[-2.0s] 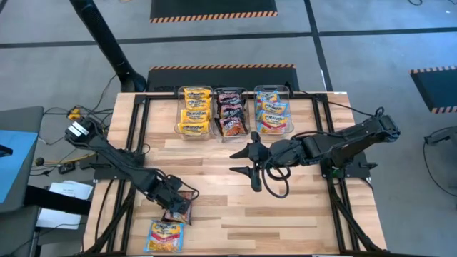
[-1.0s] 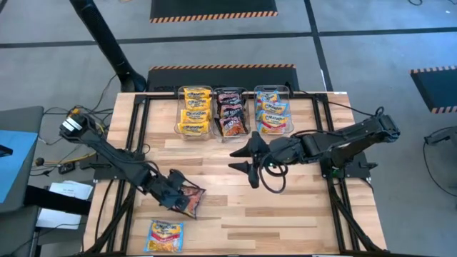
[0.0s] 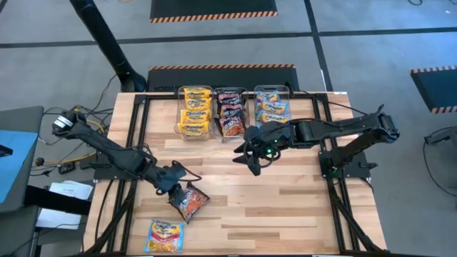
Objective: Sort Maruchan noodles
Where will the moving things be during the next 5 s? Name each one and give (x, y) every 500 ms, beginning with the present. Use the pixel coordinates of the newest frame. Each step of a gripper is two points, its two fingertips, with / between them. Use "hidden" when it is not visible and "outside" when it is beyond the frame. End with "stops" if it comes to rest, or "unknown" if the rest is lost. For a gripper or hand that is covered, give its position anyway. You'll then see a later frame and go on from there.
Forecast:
black noodle packet: (189, 203) (190, 203) (191, 206) (195, 199) (199, 192) (204, 185) (211, 161) (218, 152) (221, 147) stops
robot's left gripper: (185, 194)/(185, 194) (182, 197)/(185, 200) (186, 200)/(192, 205) (186, 205)/(190, 208) (192, 203)/(192, 203) (199, 181)/(199, 181) (207, 160)/(207, 160) (213, 148)/(213, 148) (217, 143)/(217, 143) stops
robot's right gripper: (233, 161)/(234, 152) (233, 166)/(235, 156) (234, 167)/(236, 157) (235, 167)/(236, 157) (234, 164)/(236, 156) (236, 166)/(241, 160) (235, 161)/(241, 157) (233, 149)/(240, 147) (232, 145)/(239, 145) (223, 147)/(230, 146) (221, 152)/(222, 151)

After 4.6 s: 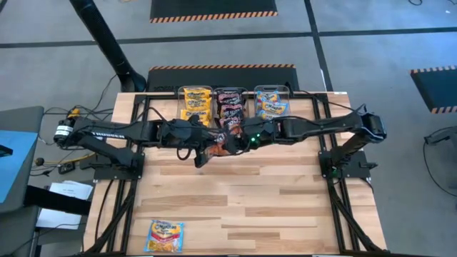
black noodle packet: (220, 144) (219, 145) (221, 143) (229, 132) (231, 119) (229, 120) (227, 123) (228, 125) (229, 126) stops
robot's left gripper: (218, 142)/(218, 142) (215, 142)/(215, 143) (214, 137)/(216, 142) (208, 126)/(210, 130) (207, 120)/(209, 124) stops
robot's right gripper: (222, 147)/(228, 147) (221, 151)/(222, 151) (223, 152)/(224, 151) (230, 137)/(231, 137) (235, 116)/(236, 115) (234, 121)/(234, 120) (232, 128)/(232, 127) (233, 131)/(233, 128) (238, 135)/(240, 128) (226, 123)/(229, 116) (226, 131)/(229, 125)

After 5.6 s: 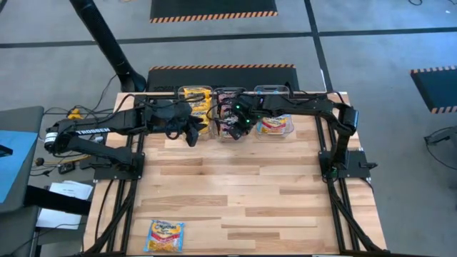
blue noodle packet: (164, 236) (164, 236) (164, 236) (164, 236) (164, 236) (164, 236) (164, 236) (164, 236) (170, 234) (178, 231) (187, 227)
robot's left gripper: (204, 120)/(207, 124) (202, 125)/(204, 129) (191, 143)/(192, 147) (177, 171)/(176, 175) (167, 195)/(167, 200) (163, 213)/(163, 221) (166, 224)/(166, 231) (169, 225)/(171, 232) (170, 227)/(170, 231) (171, 230)/(171, 230) (191, 223)/(191, 223)
robot's right gripper: (233, 133)/(237, 130) (230, 127)/(234, 124) (231, 130)/(234, 126) (229, 151)/(232, 146) (231, 160)/(233, 155) (235, 168)/(237, 162) (236, 174)/(238, 167) (237, 177)/(238, 170) (238, 177)/(239, 171) (238, 177)/(239, 171) (242, 175)/(243, 169)

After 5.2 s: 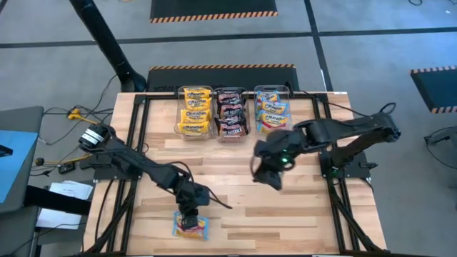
blue noodle packet: (191, 226) (199, 222) (199, 222) (210, 212) (221, 201) (224, 198) stops
robot's left gripper: (196, 221)/(196, 221) (203, 213)/(203, 213) (190, 222)/(190, 222) (203, 218)/(203, 218) (222, 205)/(222, 205) (221, 193)/(221, 193) (206, 172)/(206, 172) (200, 173)/(200, 173) stops
robot's right gripper: (251, 181)/(252, 176) (272, 197)/(273, 190) (268, 206)/(269, 199) (265, 204)/(266, 198) (264, 204)/(266, 197) (260, 203)/(261, 196) (235, 195)/(237, 183) (225, 193)/(226, 182) (225, 194)/(226, 183) (226, 197)/(227, 187) (229, 196)/(230, 193)

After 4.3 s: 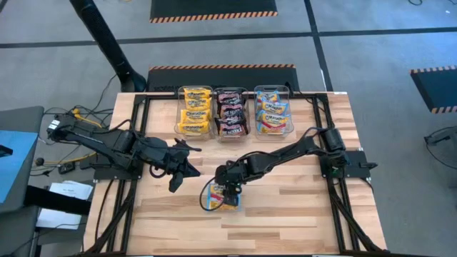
blue noodle packet: (224, 197) (225, 198) (228, 196) (238, 172) (260, 131) (268, 119) (269, 120) (270, 122) (271, 124) stops
robot's left gripper: (200, 175)/(200, 175) (199, 174)/(199, 174) (199, 174)/(199, 174) (200, 171)/(200, 171) (204, 155)/(204, 155) (205, 141)/(205, 141) (204, 132)/(204, 132) (204, 132)/(204, 132) (204, 131)/(204, 131) (203, 127)/(203, 127) (203, 127)/(203, 127)
robot's right gripper: (224, 194)/(225, 184) (228, 197)/(229, 189) (232, 195)/(232, 195) (245, 172)/(245, 171) (268, 128)/(268, 128) (282, 111)/(282, 110) (277, 116)/(277, 115) (275, 123)/(275, 122) (276, 130)/(278, 125) (276, 122)/(279, 117) (277, 131)/(280, 126)

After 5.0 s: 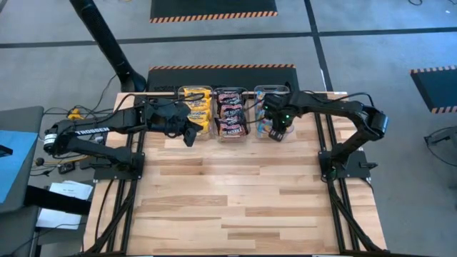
robot's left gripper: (203, 127)/(203, 127) (202, 129)/(202, 129) (185, 128)/(185, 128) (172, 133)/(172, 133) (174, 147)/(174, 147) (179, 151)/(179, 151) (179, 146)/(179, 146) stops
robot's right gripper: (277, 131)/(280, 126) (276, 124)/(279, 119) (267, 121)/(270, 116) (248, 129)/(248, 123) (247, 133)/(246, 128) (253, 132)/(252, 126) (289, 133)/(287, 125) (293, 144)/(292, 138) (293, 143)/(292, 137) (285, 148)/(286, 143) (284, 149)/(285, 144)

